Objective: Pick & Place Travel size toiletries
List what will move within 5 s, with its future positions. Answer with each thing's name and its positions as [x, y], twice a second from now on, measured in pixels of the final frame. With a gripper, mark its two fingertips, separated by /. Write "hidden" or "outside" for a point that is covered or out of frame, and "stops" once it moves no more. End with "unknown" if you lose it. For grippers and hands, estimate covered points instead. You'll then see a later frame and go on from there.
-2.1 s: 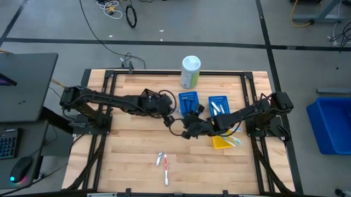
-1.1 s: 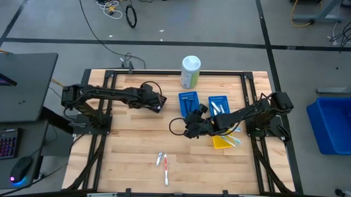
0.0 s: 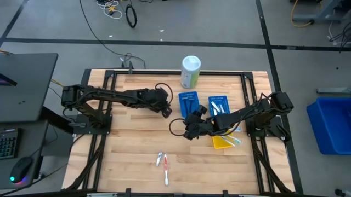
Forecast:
robot's left gripper: [168, 102]/[171, 105] [170, 126]/[171, 129] [164, 140]/[165, 145] [158, 151]/[160, 157] [156, 152]/[158, 156] [161, 144]/[161, 146] [170, 140]/[170, 142] [170, 139]/[171, 142] [171, 134]/[173, 140] [173, 136]/[175, 141] [173, 138]/[175, 143]
robot's right gripper: [183, 121]/[187, 115] [183, 121]/[187, 115] [183, 121]/[187, 115] [183, 121]/[186, 114] [183, 119]/[186, 113] [175, 140]/[174, 133] [172, 144]/[171, 137] [173, 141]/[173, 140] [187, 128]/[187, 126] [220, 107]/[221, 106] [220, 111]/[223, 109]

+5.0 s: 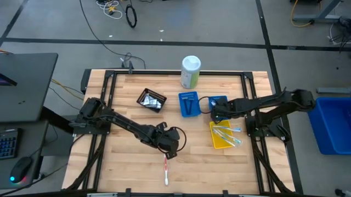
wrapped red toothbrush: [166, 170] [166, 170] [166, 170] [165, 169] [163, 164] [160, 145] [156, 126] [162, 121] [171, 120] [176, 119] [185, 118]
robot's left gripper: [173, 138]/[175, 143] [172, 143]/[173, 148] [169, 155]/[166, 160] [168, 161]/[162, 166] [163, 162]/[162, 163] [156, 144]/[156, 144] [151, 124]/[151, 124] [157, 115]/[157, 115] [168, 121]/[168, 121] [170, 118]/[170, 118] [171, 118]/[172, 121]
robot's right gripper: [221, 111]/[223, 110] [219, 109]/[222, 107] [197, 104]/[200, 101] [188, 109]/[191, 103] [187, 108]/[190, 102] [185, 115]/[187, 109] [181, 125]/[181, 117] [174, 123]/[175, 113] [174, 127]/[173, 118] [173, 120]/[173, 119] [177, 116]/[177, 115]

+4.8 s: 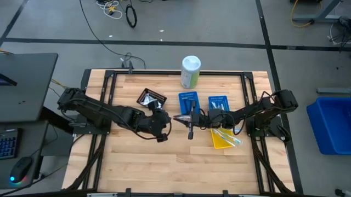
wrapped red toothbrush: [178, 118] [200, 121] [208, 124] [216, 128] [224, 131] [204, 140] [193, 145] [198, 142] [205, 136] [213, 131] [218, 135]
yellow plastic basket: [222, 135] [222, 135] [222, 135] [222, 135] [222, 135] [222, 135] [222, 135] [224, 134] [226, 134] [229, 133] [230, 132]
wrapped blue toothbrush: [227, 128] hidden hidden hidden [227, 128] [227, 128] [227, 128] [229, 129] [232, 129] [235, 130] hidden
wrapped green toothbrush: [228, 136] [228, 136] [228, 136] [228, 136] [228, 136] [228, 136] [228, 136] [230, 136] [234, 136] [238, 136] [239, 136]
wrapped light blue toothbrush: [224, 138] [224, 138] [224, 138] [224, 138] [224, 138] [224, 138] [224, 138] [227, 138] [231, 138] [236, 138] [237, 141]
robot's right gripper: [174, 118]/[174, 117] [191, 118]/[192, 118] [217, 131]/[217, 131] [218, 130]/[219, 128] [220, 133]/[222, 126] [219, 138]/[220, 131] [198, 151]/[197, 142] [196, 145]/[195, 139] [200, 140]/[200, 140] [216, 133]/[216, 133] [222, 139]/[222, 138]

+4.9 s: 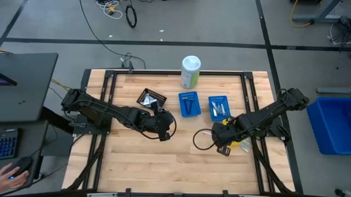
wrapped red toothbrush: [218, 135] [213, 136] [203, 133] [206, 130] [214, 128] [229, 130] [240, 134] [243, 135] hidden hidden hidden
robot's left gripper: [171, 115]/[173, 121] [171, 115]/[173, 121] [174, 117]/[175, 117] [179, 119]/[179, 119] [178, 117]/[179, 117] [179, 111]/[179, 111] [178, 107]/[178, 107] [178, 107]/[178, 107] [178, 107]/[178, 107] [181, 112]/[182, 113] [191, 112]/[191, 117]
robot's right gripper: [221, 138]/[222, 138] [216, 139]/[216, 138] [204, 132]/[204, 131] [205, 131]/[206, 130] [214, 128]/[215, 128] [237, 137]/[237, 136] [245, 138]/[246, 137] [248, 136]/[249, 136] [235, 136]/[236, 135] [232, 136]/[233, 135] [230, 140]/[235, 136]

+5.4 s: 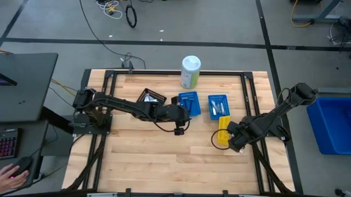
yellow plastic basket: [226, 131] [227, 131] [228, 131] [226, 131] [222, 131] [221, 131] [221, 130] [219, 130] [217, 129] stops
wrapped green toothbrush: hidden hidden [237, 137] [236, 137] [235, 137] [234, 137] [232, 137] [230, 135] [228, 133] [225, 133] [222, 133]
wrapped light blue toothbrush: [236, 140] [236, 140] [236, 140] [235, 140] [232, 140] [231, 140] [229, 139] [227, 137] [224, 135] [220, 135] [219, 135]
robot's left gripper: [191, 112]/[191, 119] [190, 113]/[190, 119] [189, 113]/[190, 119] [190, 115]/[191, 121] [198, 118]/[199, 125] [211, 127]/[211, 133] [214, 131]/[214, 136] [211, 133]/[211, 138] [206, 135]/[206, 139] [206, 134]/[206, 139] [202, 134]/[203, 139]
robot's right gripper: [233, 139]/[238, 131] [234, 144]/[238, 134] [232, 144]/[234, 135] [231, 141]/[231, 140] [229, 141]/[229, 140] [228, 140]/[228, 139] [226, 140]/[226, 139] [223, 139]/[224, 139] [221, 133]/[221, 133] [216, 133]/[218, 130] [214, 133]/[216, 130]

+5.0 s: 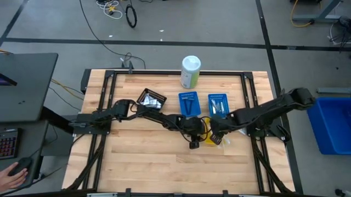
wrapped blue toothbrush: [234, 126] [234, 126] [234, 126] [234, 126] [234, 126] [233, 127] [226, 127] [222, 132] stops
robot's left gripper: [202, 134]/[203, 139] [200, 135]/[200, 140] [192, 121]/[192, 126] [179, 112]/[180, 116] [175, 111]/[176, 116] [175, 111]/[176, 115] [175, 111]/[176, 115] [175, 112]/[176, 116] [175, 112]/[175, 117] [175, 112]/[175, 117] [168, 108]/[169, 113]
robot's right gripper: [214, 133]/[216, 130] [220, 130]/[223, 125] [235, 130]/[240, 122] [232, 128]/[237, 122] [231, 126]/[235, 121] [236, 125]/[236, 125] [224, 124]/[224, 124] [214, 129]/[215, 128] [212, 128]/[216, 124] [212, 125]/[213, 124] [212, 124]/[212, 123]

